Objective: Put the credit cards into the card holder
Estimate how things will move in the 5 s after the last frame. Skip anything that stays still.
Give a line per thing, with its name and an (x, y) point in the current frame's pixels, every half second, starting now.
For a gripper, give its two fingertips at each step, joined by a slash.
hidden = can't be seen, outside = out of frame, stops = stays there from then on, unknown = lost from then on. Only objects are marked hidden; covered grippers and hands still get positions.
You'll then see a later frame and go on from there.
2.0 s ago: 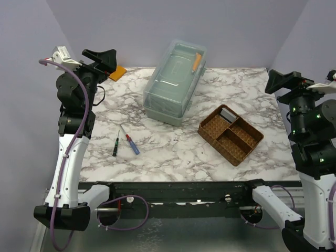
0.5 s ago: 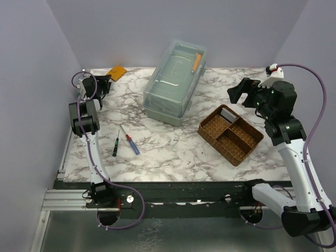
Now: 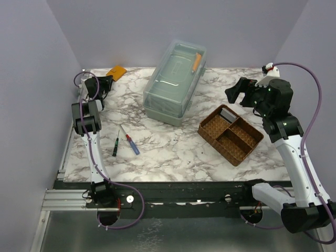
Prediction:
orange card holder: (117, 73) (116, 74) (123, 89) (136, 117) (147, 124) (170, 151) (173, 155) stops
robot's left gripper: (110, 80)/(110, 76) (110, 79)/(110, 79) (120, 81)/(120, 81) (128, 111)/(128, 111) (146, 122)/(146, 122) (164, 143)/(168, 143) (163, 145)/(163, 145) (168, 147)/(168, 147) stops
robot's right gripper: (227, 90)/(245, 92) (225, 91)/(243, 92) (211, 106)/(227, 108) (200, 116)/(216, 115) (193, 122)/(209, 117) (179, 144)/(192, 136) (176, 149)/(185, 143) (172, 150)/(177, 148) (179, 150)/(183, 149) (176, 146)/(185, 144) (179, 150)/(185, 148)

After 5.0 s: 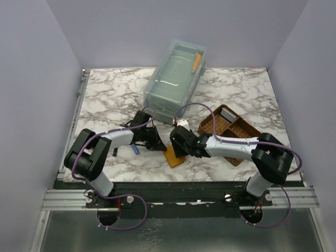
orange card holder: (173, 155) (174, 154) (174, 152) (172, 153) (172, 152) (174, 151) (176, 151) (177, 149) (175, 147) (175, 149) (176, 152)
robot's left gripper: (166, 149)/(166, 149) (164, 148)/(166, 148) (157, 147)/(167, 142) (157, 153)/(168, 144) (158, 154)/(167, 146) (158, 154)/(165, 148) (157, 155)/(162, 151) (163, 151)/(163, 151) (165, 143)/(165, 143) stops
robot's right gripper: (177, 151)/(186, 148) (183, 146)/(183, 146) (176, 144)/(176, 144) (174, 142)/(174, 142) (184, 142)/(184, 142) (194, 146)/(194, 146) (196, 147)/(196, 147) (194, 147)/(194, 147) (189, 148)/(198, 146) (177, 141)/(189, 138) (172, 146)/(179, 144)

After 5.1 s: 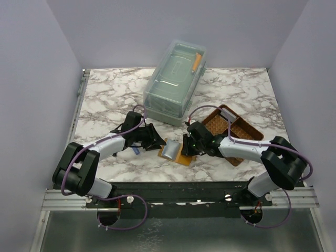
orange card holder: (176, 152) (177, 151) (179, 149) (180, 149) (180, 149) (182, 149) stops
robot's left gripper: (162, 147)/(166, 143) (161, 149)/(169, 144) (166, 150)/(171, 145) (168, 148)/(172, 144) (169, 148)/(173, 143) (170, 151)/(176, 144) (171, 148)/(182, 143) (175, 148)/(185, 144) (175, 150)/(185, 146) (177, 150)/(183, 147) (177, 150)/(182, 148)

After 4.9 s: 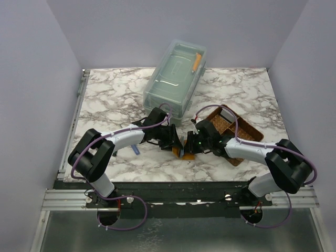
orange card holder: (183, 149) (184, 150) (182, 150) (179, 149) (176, 151) stops
robot's left gripper: (177, 150)/(182, 148) (177, 150)/(182, 148) (173, 150)/(179, 148) (155, 150)/(165, 148) (165, 141)/(174, 140) (163, 140)/(173, 139) (167, 124)/(180, 125) (168, 125)/(183, 131) (166, 126)/(182, 131) stops
robot's right gripper: (183, 150)/(185, 150) (183, 148)/(189, 147) (186, 153)/(189, 152) (184, 149)/(189, 149) (177, 149)/(182, 148) (168, 151)/(172, 149) (191, 119)/(204, 114) (223, 110)/(231, 107) (222, 117)/(228, 113) (224, 116)/(229, 112) (225, 116)/(230, 111)

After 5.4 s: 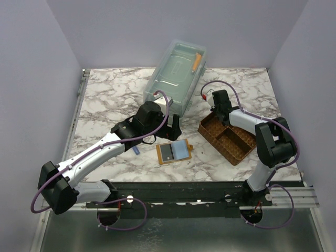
stack of grey cards: hidden hidden hidden (229, 113) (229, 114) (224, 118) (221, 122) stops
robot's left gripper: (165, 127)/(181, 132) (165, 127)/(181, 132) (165, 127)/(181, 133) (165, 127)/(181, 133) (165, 127)/(181, 133) (167, 130)/(183, 136) (176, 131)/(191, 136) (204, 114)/(216, 116) (216, 110)/(225, 110) (218, 113)/(225, 111) (218, 114)/(225, 111)
robot's right gripper: (229, 113)/(230, 111) (230, 111)/(230, 111) (231, 111)/(231, 111) (229, 110)/(229, 110) (230, 107)/(230, 107) (235, 104)/(235, 104) (228, 107)/(228, 107) (232, 109)/(232, 109) (235, 110)/(235, 110) stops

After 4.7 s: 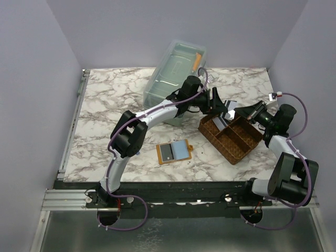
grey card with black stripe: (230, 110) (231, 108) (231, 106) (232, 105) (231, 105) (231, 106) (231, 106) (231, 106) (230, 110) (227, 116) (232, 129)
gold card: hidden hidden hidden hidden hidden hidden hidden (227, 108) (225, 109) (222, 110) (214, 113)
robot's left gripper: (220, 112)/(226, 110) (213, 117)/(221, 114) (215, 115)/(219, 113) (217, 112)/(220, 111) (218, 112)/(221, 110) (221, 110)/(224, 108) (222, 110)/(225, 108) (225, 111)/(226, 110) (225, 111)/(225, 111) (221, 113)/(221, 113) (210, 116)/(210, 116)

